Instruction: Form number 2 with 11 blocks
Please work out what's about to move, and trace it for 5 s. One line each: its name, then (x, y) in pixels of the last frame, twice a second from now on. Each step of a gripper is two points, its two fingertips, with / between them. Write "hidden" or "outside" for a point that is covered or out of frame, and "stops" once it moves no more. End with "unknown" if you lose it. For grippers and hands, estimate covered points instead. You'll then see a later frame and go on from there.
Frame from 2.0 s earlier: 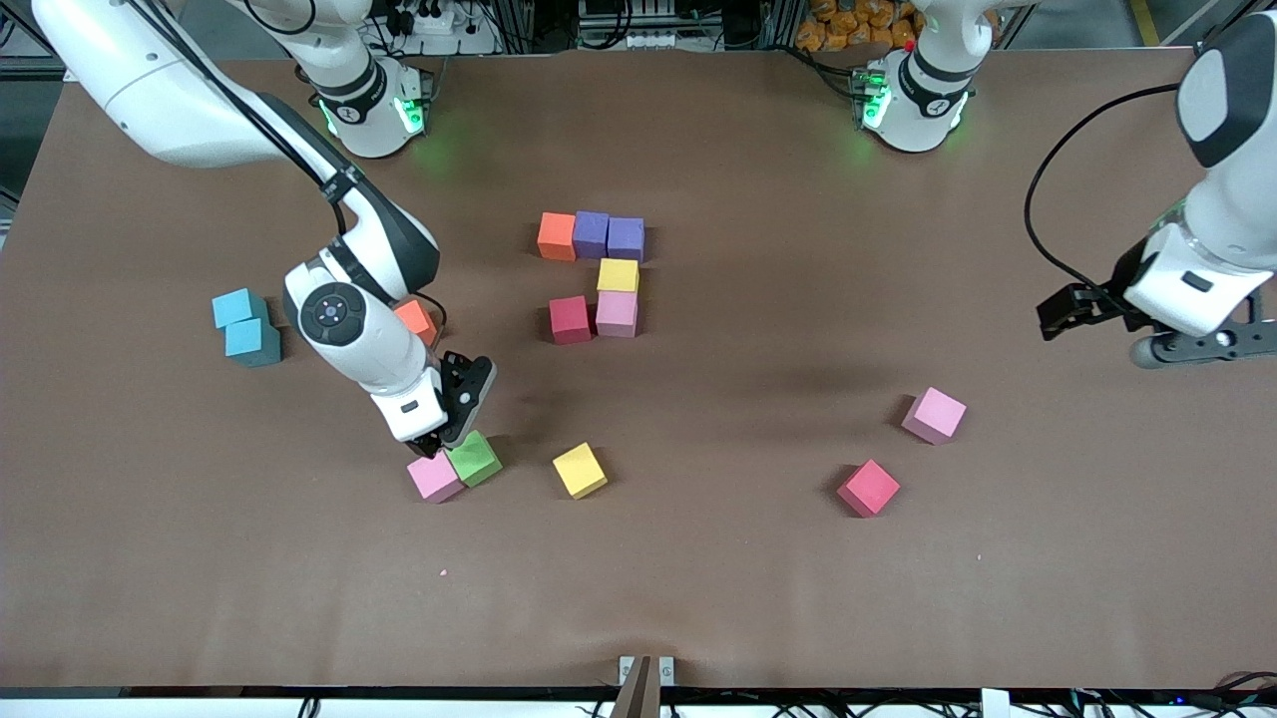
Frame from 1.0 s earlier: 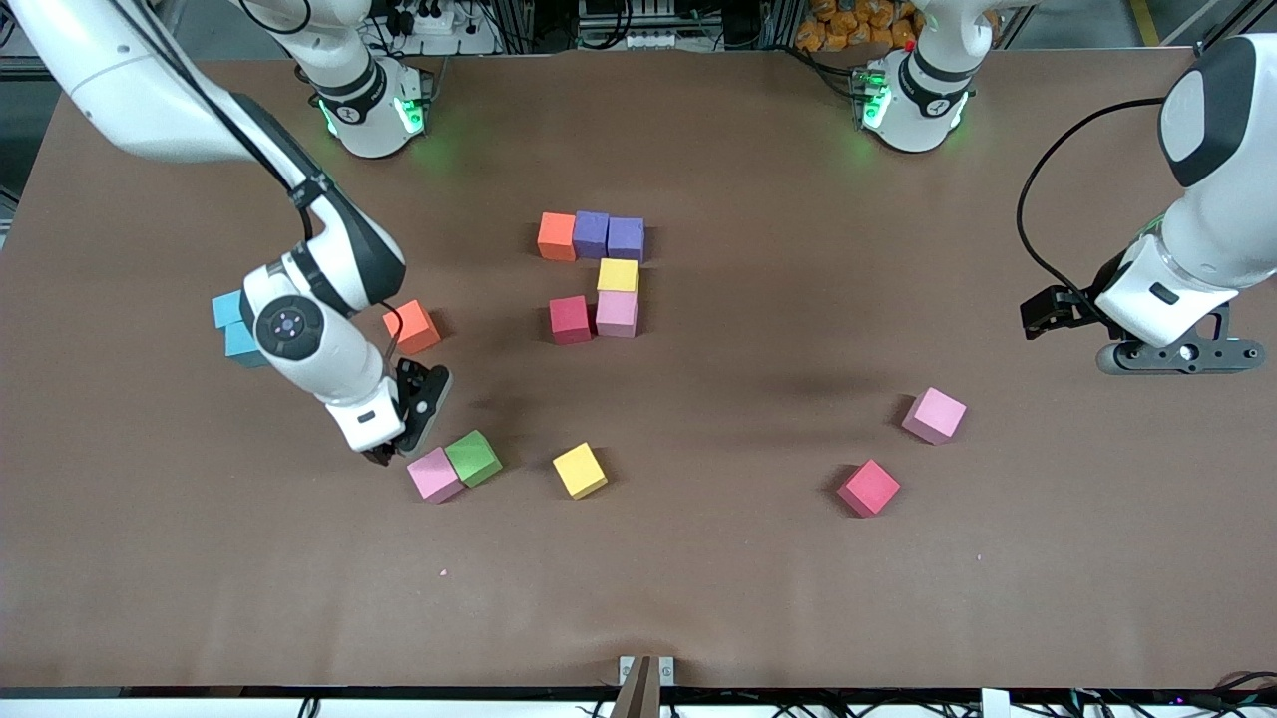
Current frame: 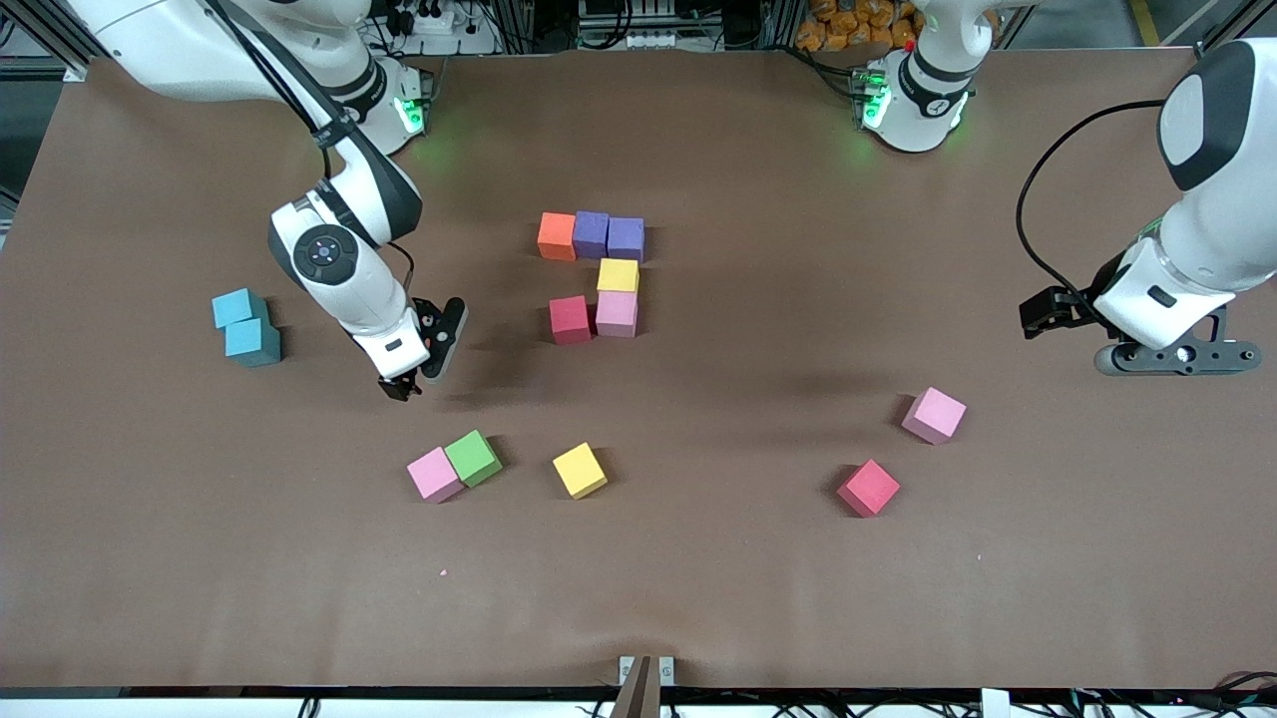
robot's left gripper: (1030, 333)/(1106, 332) (1033, 334)/(1109, 332) (1033, 334)/(1109, 332) (1033, 334)/(1109, 332) (1033, 334)/(1109, 332) (1027, 339)/(1101, 337) (1033, 340)/(1109, 338) (1050, 340)/(1126, 336) (1051, 340)/(1127, 336) (1064, 342)/(1140, 336) (1091, 342)/(1168, 334)
robot's right gripper: (415, 390)/(434, 342) (412, 382)/(430, 334) (414, 380)/(433, 333) (410, 380)/(429, 333) (400, 379)/(422, 333) (396, 368)/(423, 324) (373, 368)/(407, 326) (355, 355)/(393, 321) (359, 336)/(399, 304) (379, 335)/(418, 303) (384, 332)/(423, 300)

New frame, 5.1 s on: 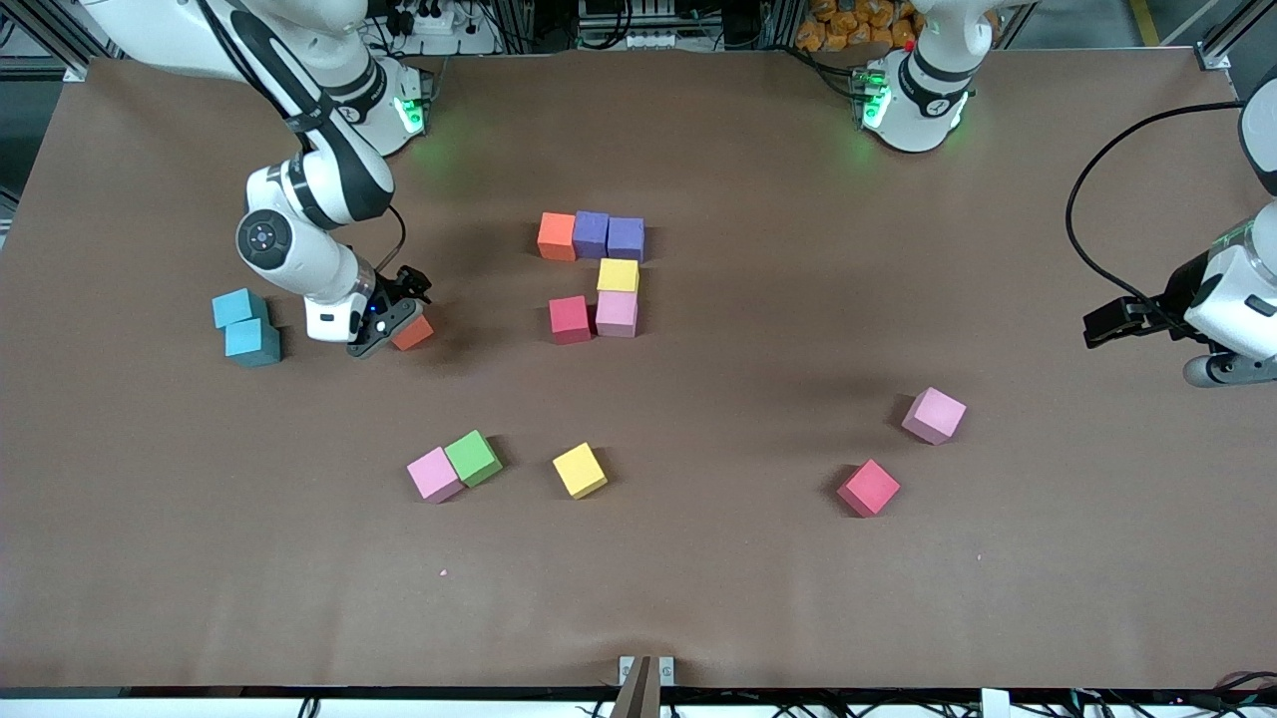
orange block: (409, 327) (429, 329) (449, 332) (489, 323) (518, 315) (515, 321) (527, 321) (537, 321) stops
robot's right gripper: (385, 332)/(424, 301) (388, 331)/(426, 299) (394, 335)/(417, 314) (480, 330)/(496, 304) (512, 322)/(518, 293) (513, 328)/(517, 300) (533, 332)/(536, 303) stops

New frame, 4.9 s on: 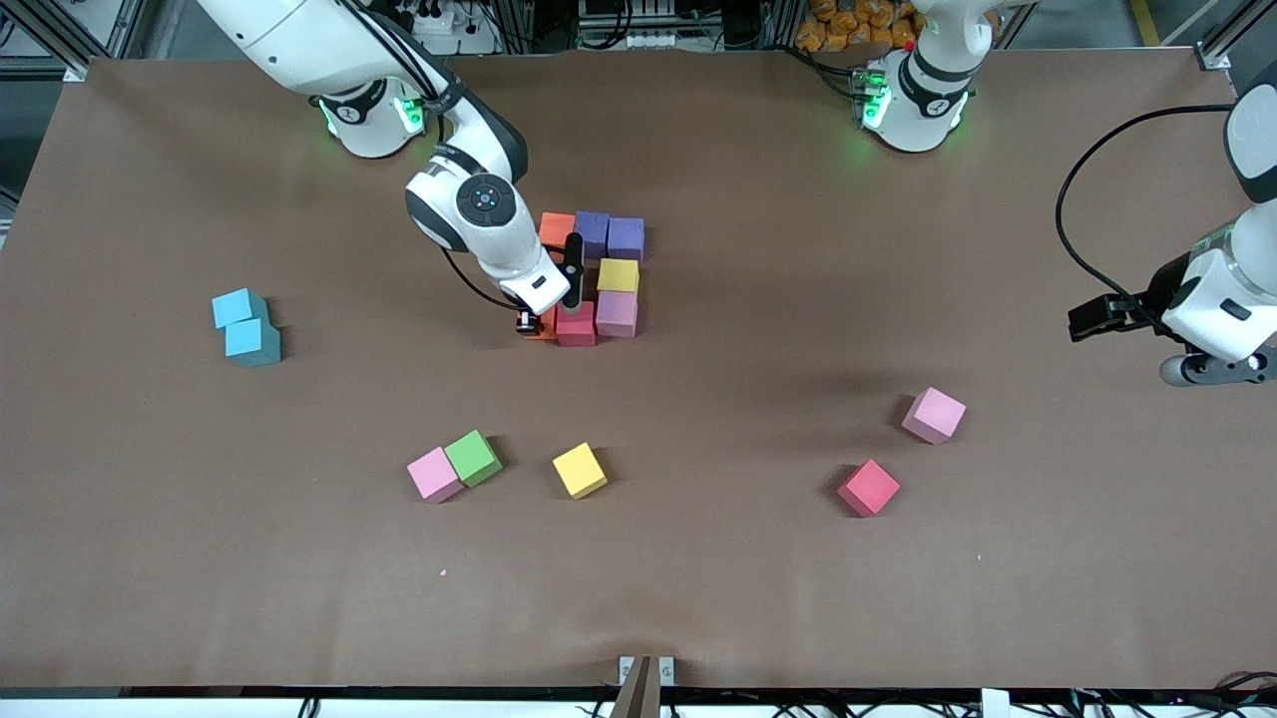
robot's right gripper: (537, 328)/(539, 300) (536, 329)/(539, 301) (536, 329)/(539, 301) (536, 331)/(539, 302) (534, 338)/(539, 299) (517, 345)/(526, 297) (469, 393)/(479, 342) (470, 444)/(467, 392) (493, 468)/(482, 419) (483, 478)/(468, 429) (477, 479)/(462, 431)

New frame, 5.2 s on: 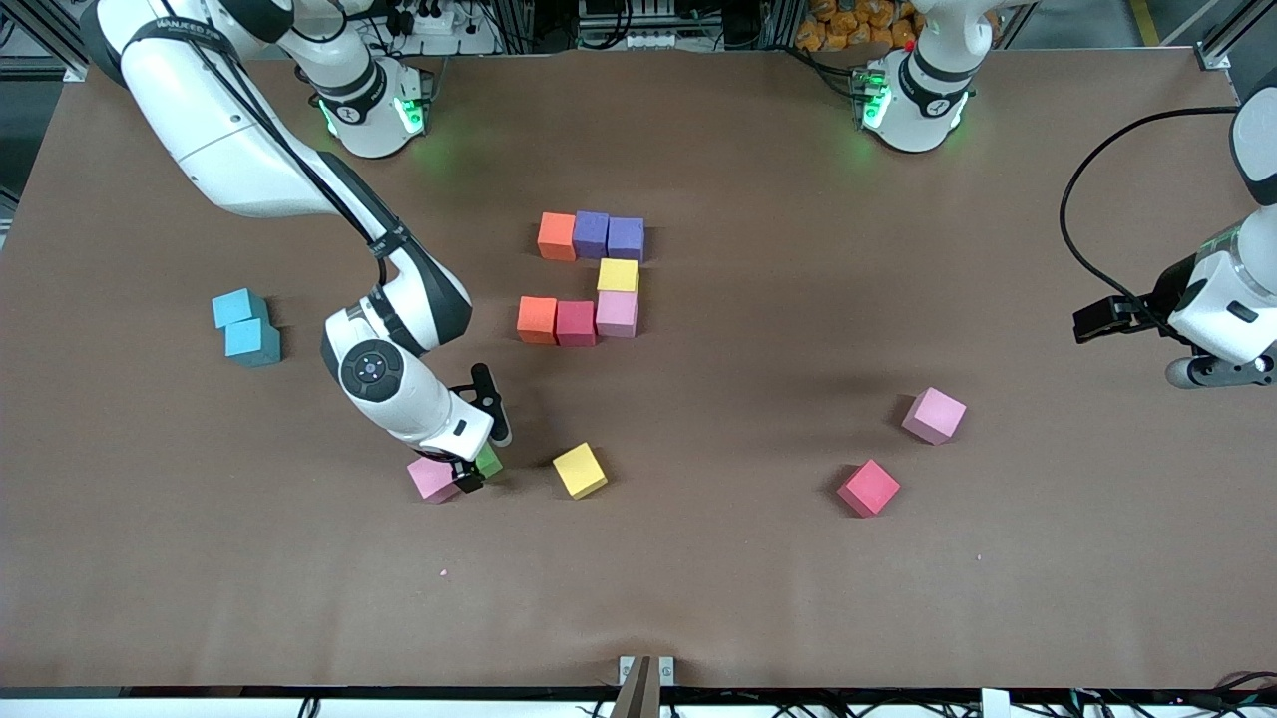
green block: (473, 459) (478, 458) (500, 448) (520, 435) (529, 409) (527, 390) (535, 375) (536, 371) stops
robot's left gripper: (1080, 337)/(1156, 329) (1080, 337)/(1156, 329) (1079, 338)/(1155, 330) (1077, 338)/(1152, 331) (1077, 338)/(1152, 331) (1076, 338)/(1152, 331) (1076, 339)/(1151, 331) (1075, 339)/(1150, 332) (1073, 339)/(1148, 332) (1068, 340)/(1143, 334) (1052, 341)/(1127, 337)
robot's right gripper: (478, 479)/(464, 433) (483, 471)/(475, 442) (503, 467)/(493, 441) (530, 442)/(507, 424) (543, 410)/(516, 401) (536, 392)/(509, 386) (553, 371)/(526, 368) (548, 372)/(520, 370) (545, 367)/(517, 365) (546, 364)/(518, 362) (555, 361)/(505, 358)

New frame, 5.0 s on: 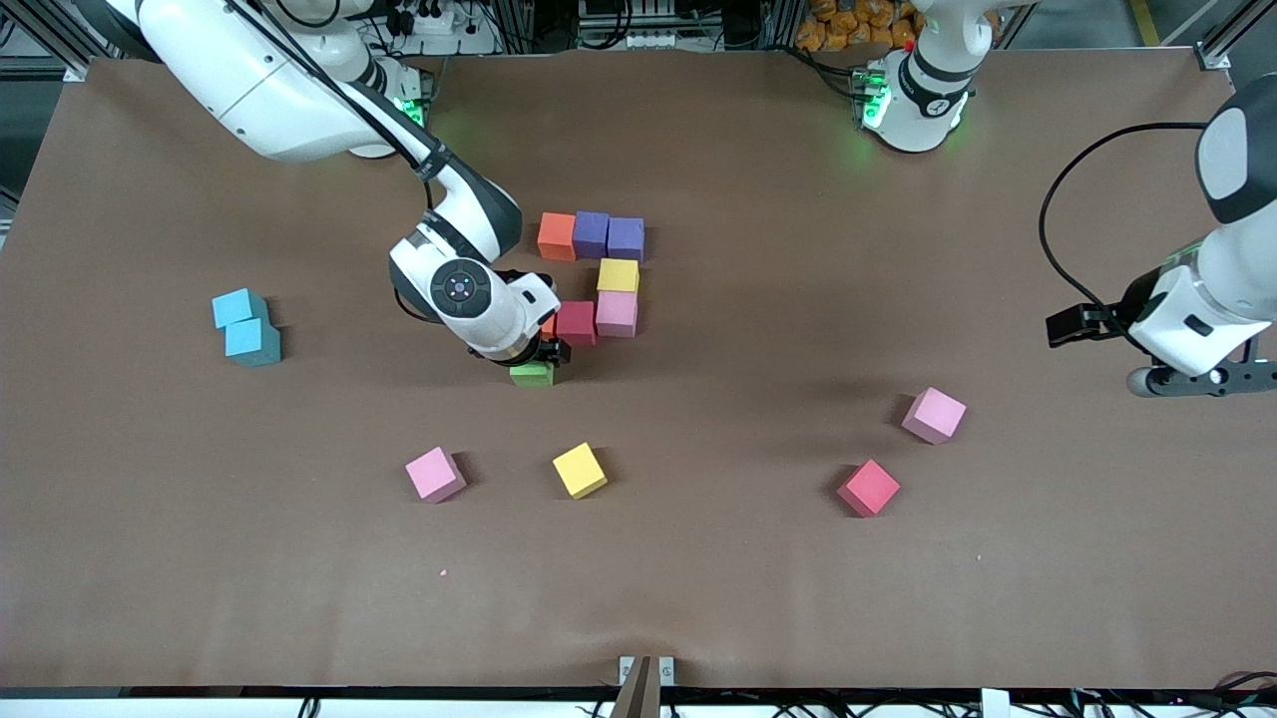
red block: (868, 489) (868, 489) (868, 489) (868, 489) (868, 489) (868, 489) (868, 489) (868, 489) (871, 490) (886, 498) (896, 497)
robot's left gripper: (1054, 341)/(1128, 337) (1026, 357)/(1098, 354) (989, 416)/(1054, 410) (971, 456)/(1029, 438) (912, 502)/(955, 468) (896, 522)/(925, 477) (866, 516)/(897, 474) (857, 512)/(888, 472) (863, 508)/(884, 482) (891, 525)/(909, 497) (898, 523)/(916, 494)
robot's right gripper: (555, 361)/(506, 358) (540, 377)/(489, 370) (451, 455)/(412, 428) (385, 505)/(382, 452) (385, 510)/(388, 456) (422, 513)/(411, 464) (426, 512)/(412, 464) (434, 506)/(418, 459) (434, 502)/(418, 455) (438, 495)/(422, 451) (443, 489)/(432, 462)

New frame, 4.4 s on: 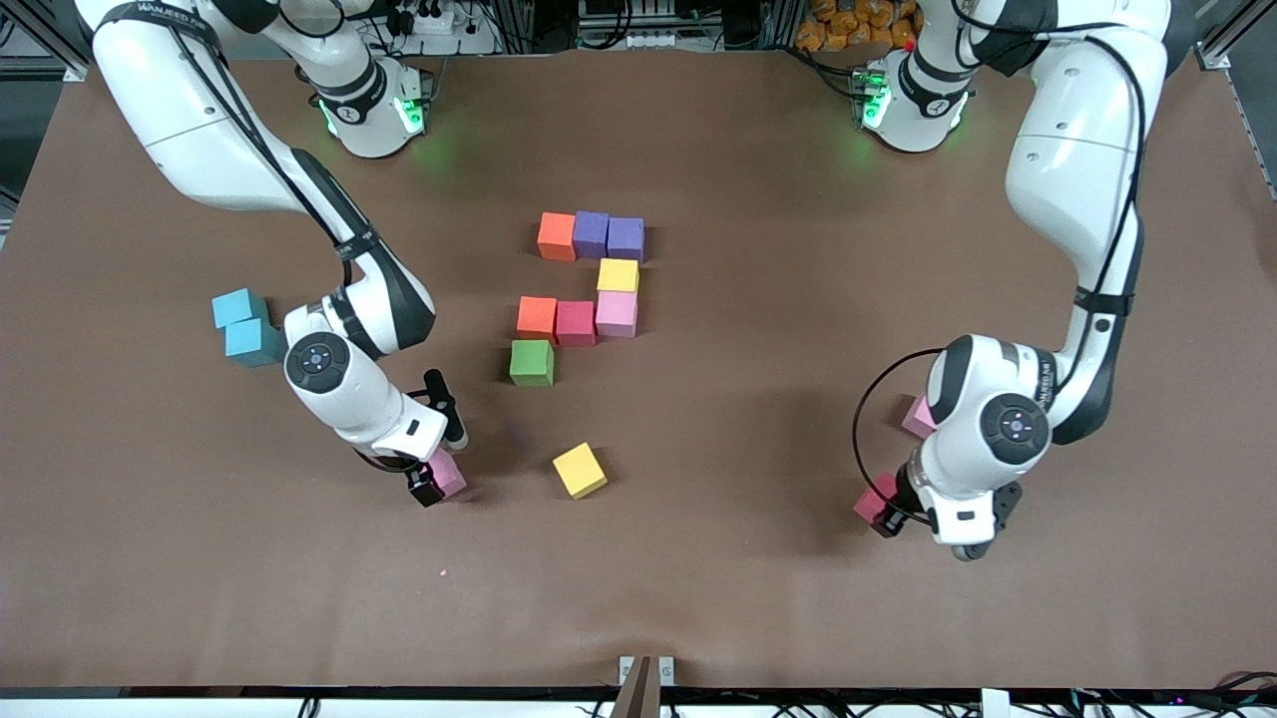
pink block: (439, 475) (442, 476) (445, 478) (447, 474) (454, 447) (477, 432) (514, 414) (511, 414) (519, 412) (523, 408) (530, 405)
red block: (884, 499) (894, 497) (905, 496) (910, 495) (908, 493) (908, 493) (908, 493) (905, 491) (899, 489) (870, 484) (816, 469)
robot's left gripper: (882, 523)/(901, 495) (898, 523)/(916, 495) (903, 521)/(921, 491) (909, 518)/(927, 488) (908, 517)/(926, 487) (907, 517)/(925, 487) (906, 516)/(924, 486) (904, 516)/(922, 486) (900, 514)/(919, 485) (873, 508)/(889, 477) (816, 492)/(825, 458)
robot's right gripper: (438, 496)/(421, 451) (443, 488)/(432, 461) (441, 491)/(433, 466) (444, 486)/(442, 457) (435, 463)/(450, 435) (450, 442)/(476, 424) (506, 417)/(536, 411) (483, 416)/(513, 416) (497, 411)/(527, 415) (501, 406)/(531, 411) (510, 404)/(539, 408)

